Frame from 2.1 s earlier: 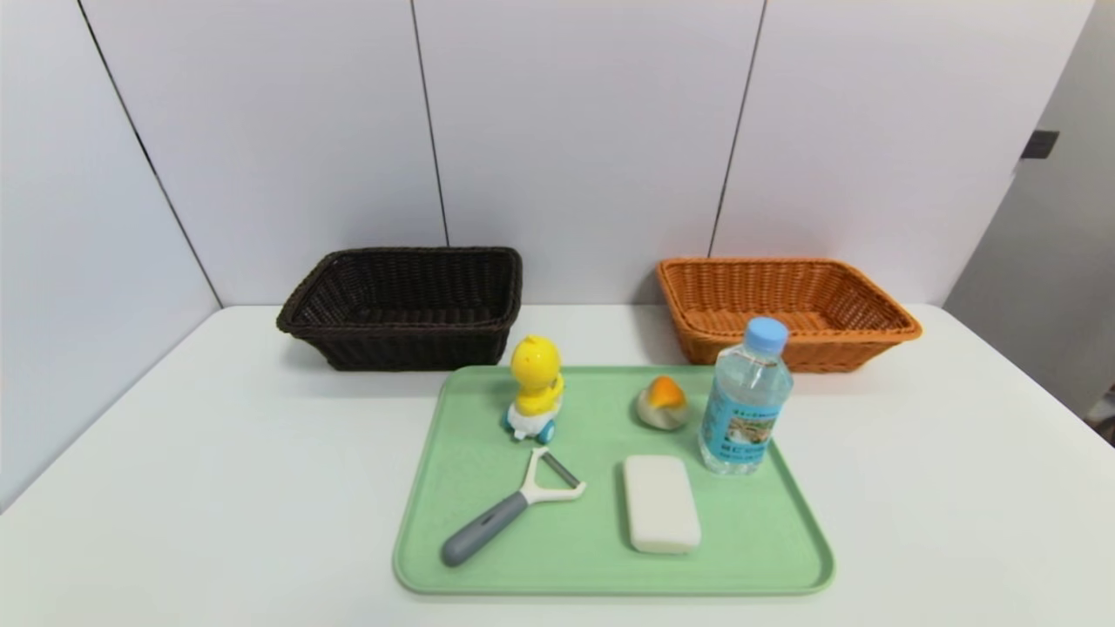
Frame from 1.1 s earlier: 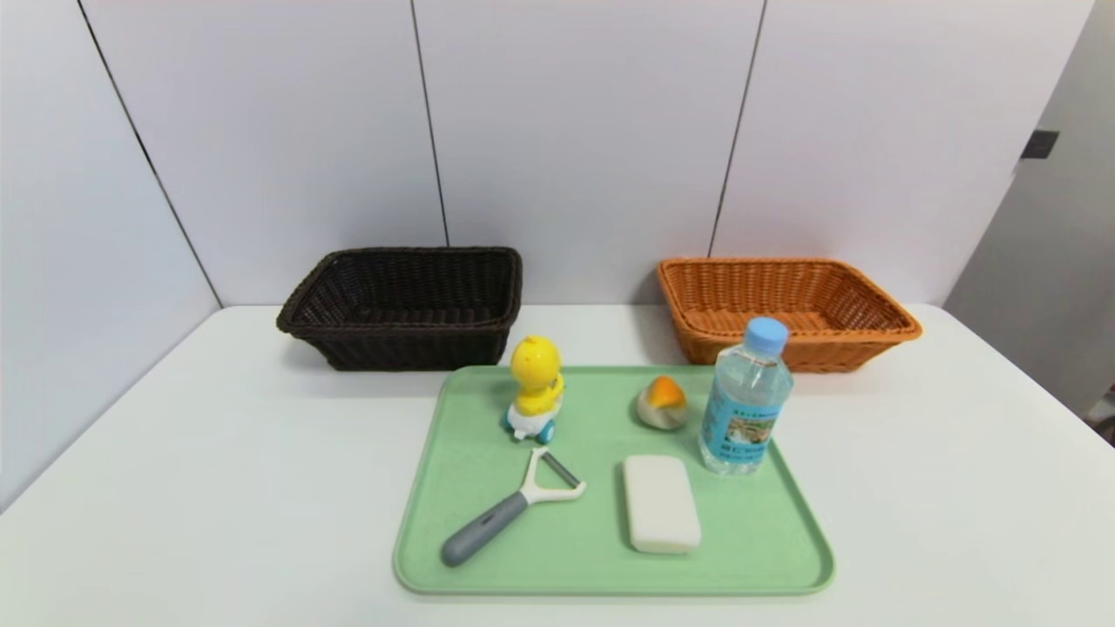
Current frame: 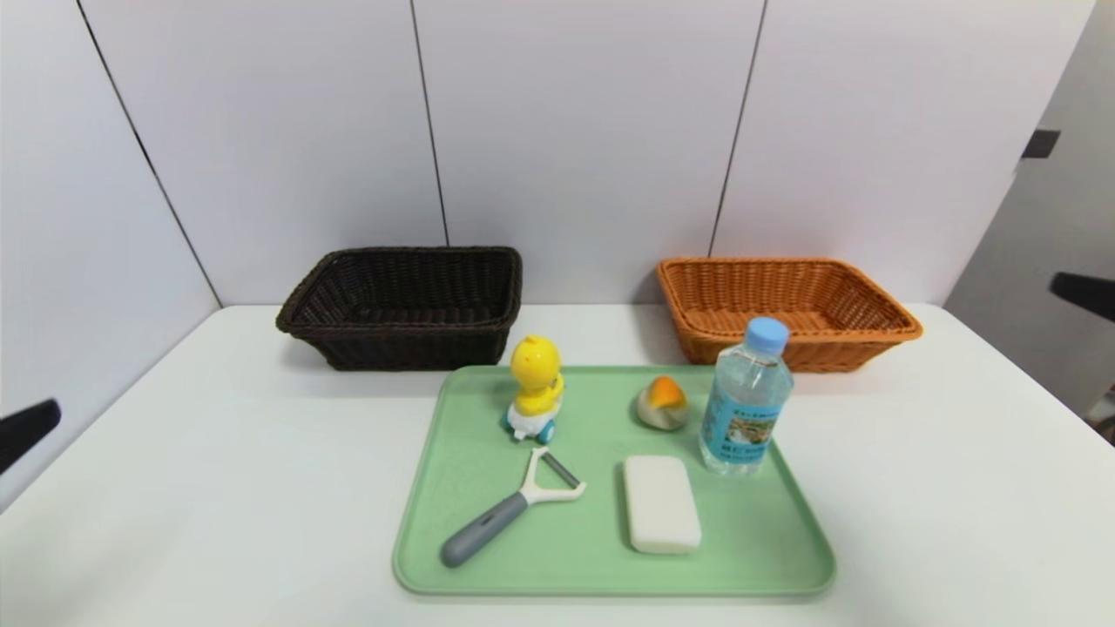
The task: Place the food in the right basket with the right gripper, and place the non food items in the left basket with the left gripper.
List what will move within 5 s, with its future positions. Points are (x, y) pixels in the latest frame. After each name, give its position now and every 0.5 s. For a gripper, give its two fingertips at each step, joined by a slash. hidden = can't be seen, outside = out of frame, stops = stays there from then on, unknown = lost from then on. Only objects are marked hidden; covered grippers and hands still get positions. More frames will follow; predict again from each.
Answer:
robot's left gripper: outside/(43, 428) (106, 319)/(219, 317) (137, 355)/(251, 363) (185, 362)/(293, 356) (199, 373)/(308, 373) (204, 381)/(312, 382) stops
robot's right gripper: (1071, 295)/outside (816, 352)/(910, 338) (790, 405)/(893, 380) (745, 446)/(841, 418) (717, 449)/(811, 428) (699, 440)/(790, 424) (688, 413)/(776, 403) (667, 393)/(751, 387) (676, 390)/(758, 386) (682, 383)/(756, 380) (697, 383)/(737, 381)

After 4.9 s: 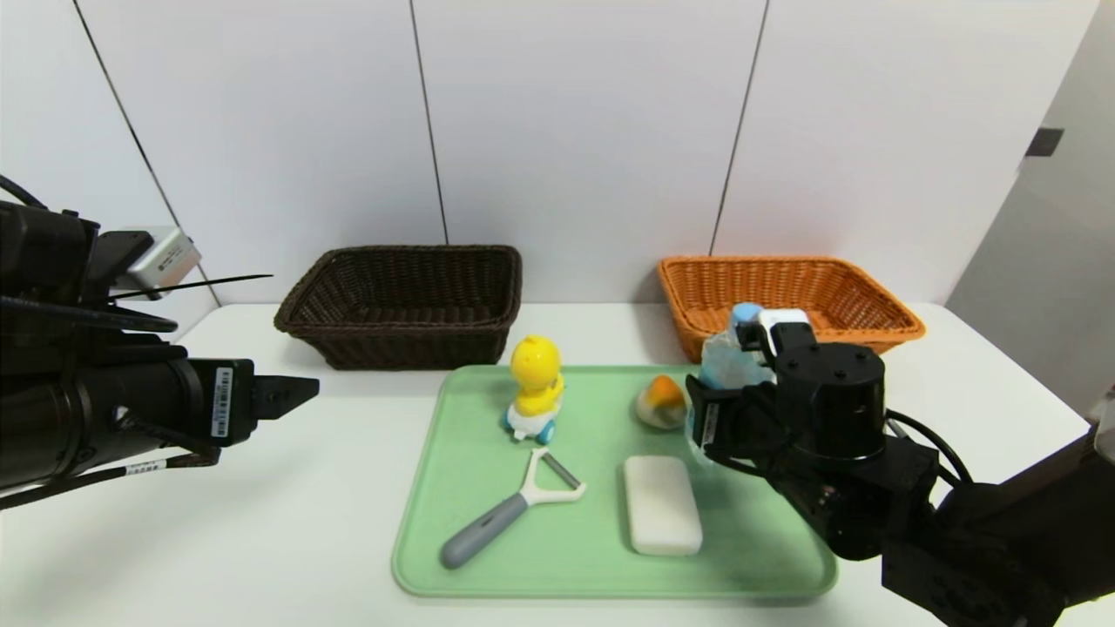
water bottle with blue cap: (730, 390) (731, 381) (751, 347) (787, 204) (799, 157) (781, 197) (764, 240) (755, 263) (753, 274) stops
robot's right gripper: (697, 383)/(738, 381) (700, 374)/(740, 372) (712, 342)/(756, 339) (733, 205)/(779, 208) (764, 141)/(804, 148) (756, 206)/(788, 211) (739, 250)/(769, 254) (736, 264)/(767, 267) (727, 262)/(777, 267) (746, 226)/(812, 228) (755, 217)/(839, 226)

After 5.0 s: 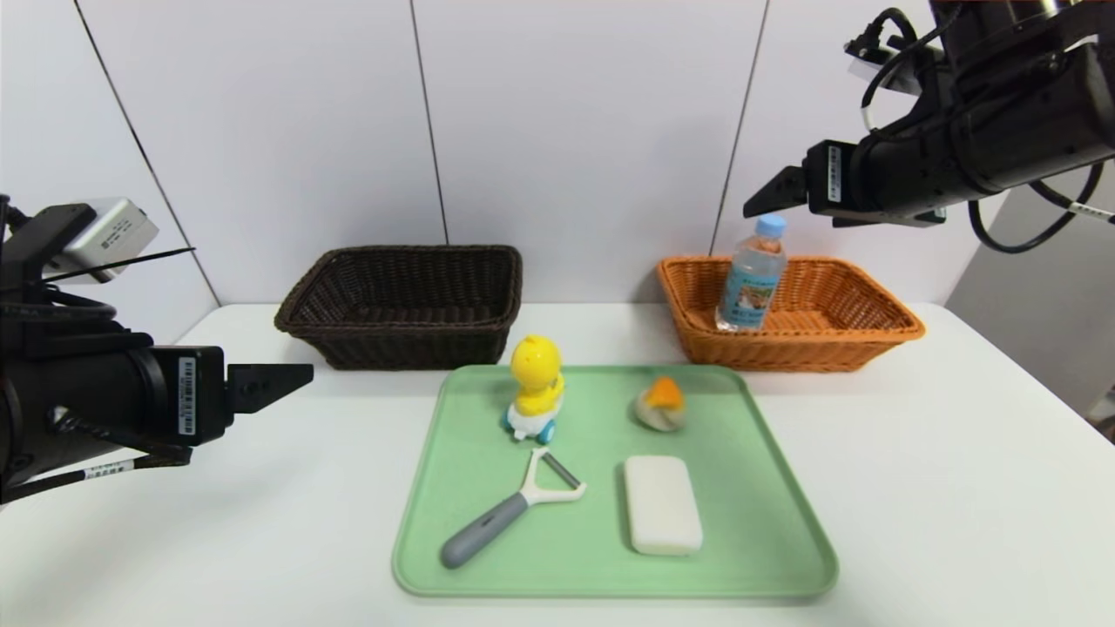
white and orange bun: (660, 402) (660, 402) (660, 402) (660, 402) (660, 402) (662, 404) (668, 362) (674, 318) (716, 246) (836, 198) (880, 223)
robot's left gripper: (198, 368)/(306, 369) (191, 368)/(299, 369) (191, 367)/(300, 369) (195, 372)/(302, 375) (195, 383)/(303, 386) (198, 386)/(305, 391) (197, 388)/(304, 393) (194, 393)/(302, 399) (198, 402)/(305, 409) (208, 401)/(314, 409) (212, 405)/(317, 413)
robot's right gripper: (755, 217)/(839, 226) (717, 304)/(816, 331) (670, 342)/(763, 365) (634, 383)/(723, 397) (626, 394)/(709, 406) (634, 405)/(698, 414) (665, 406)/(669, 407) (667, 366)/(671, 367) (718, 244)/(722, 246) (840, 199)/(844, 201) (876, 228)/(880, 230)

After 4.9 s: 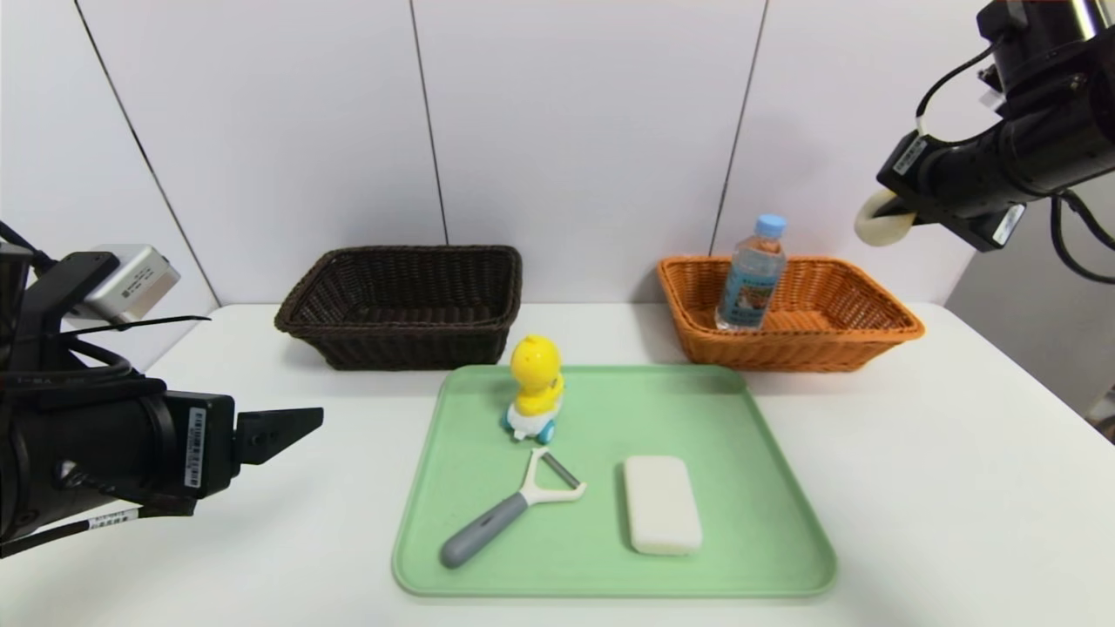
white and orange bun: (885, 216) (844, 270) (831, 293) (828, 308) (828, 316) (817, 324) stops
robot's left gripper: (211, 404)/(317, 412) (220, 396)/(324, 403) (240, 397)/(340, 406) (242, 399)/(341, 408) (239, 384)/(340, 390) (244, 374)/(344, 380) (283, 359)/(380, 361) (342, 366)/(444, 377) (377, 403)/(479, 424) (437, 417)/(532, 435) (470, 413)/(558, 423)
robot's right gripper: (880, 222)/(884, 224) (843, 269)/(846, 271) (822, 294)/(825, 296) (806, 293)/(837, 313) (797, 274)/(851, 303) (803, 258)/(868, 290) (829, 240)/(917, 271) (905, 277)/(1019, 302) (986, 279)/(1110, 292) (1037, 294)/outside (1041, 322)/outside

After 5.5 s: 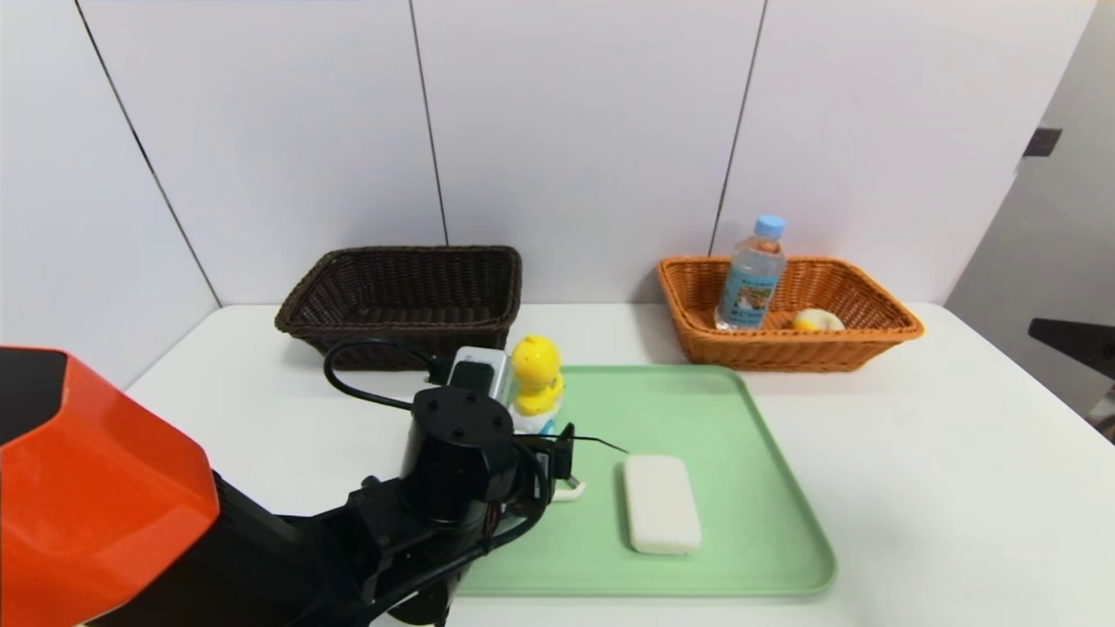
yellow duck toy: (535, 390) (535, 390) (535, 390) (535, 390) (535, 390) (535, 390) (535, 390) (532, 391) (530, 389) (531, 375) (537, 347)
robot's left gripper: (485, 414)/(569, 427) (506, 402)/(588, 416) (508, 396)/(587, 412) (506, 395)/(584, 411) (510, 388)/(586, 404) (502, 382)/(577, 396) (500, 379)/(575, 392) (520, 384)/(557, 391) (521, 382)/(555, 388) (522, 358)/(555, 365) (537, 343)/(574, 351)
robot's right gripper: (1036, 332)/outside (1026, 347)/outside (1024, 340)/outside (1023, 342)/outside (1021, 352)/outside (1023, 352)/outside (1024, 351)/outside (1029, 351)/outside (1027, 357)/outside (1026, 362)/outside (1027, 371)/outside

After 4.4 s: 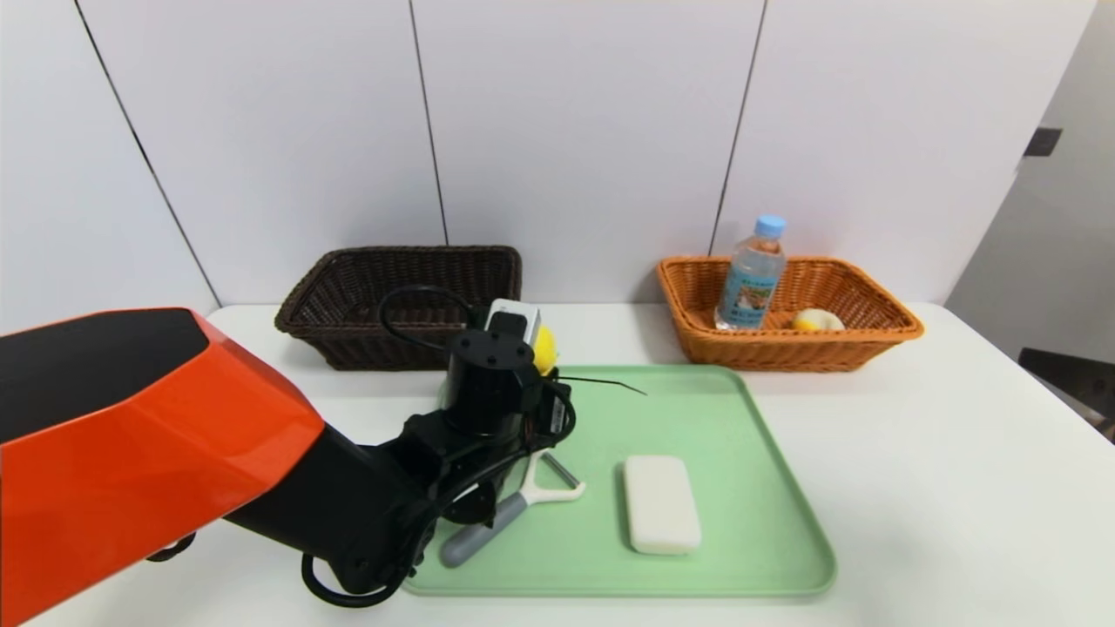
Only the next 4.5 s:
yellow duck toy: (530, 378) (537, 360) (537, 294) (412, 230) (336, 208) (335, 245) (347, 262) (359, 278) (368, 289) (371, 292)
robot's left gripper: (521, 364)/(554, 370) (531, 347)/(566, 354) (540, 282)/(581, 289) (398, 213)/(436, 215) (327, 227)/(359, 226) (338, 260)/(366, 260) (354, 279)/(380, 279) (362, 295)/(388, 295) (358, 298)/(398, 298) (334, 242)/(391, 242)
robot's right gripper: (1026, 362)/outside (1027, 370)/outside (1028, 373)/outside (1023, 372)/outside (1021, 362)/outside (1012, 361)/outside (1000, 363)/outside (989, 369)/(1111, 386) (982, 370)/(1104, 386) (976, 374)/(1097, 390)

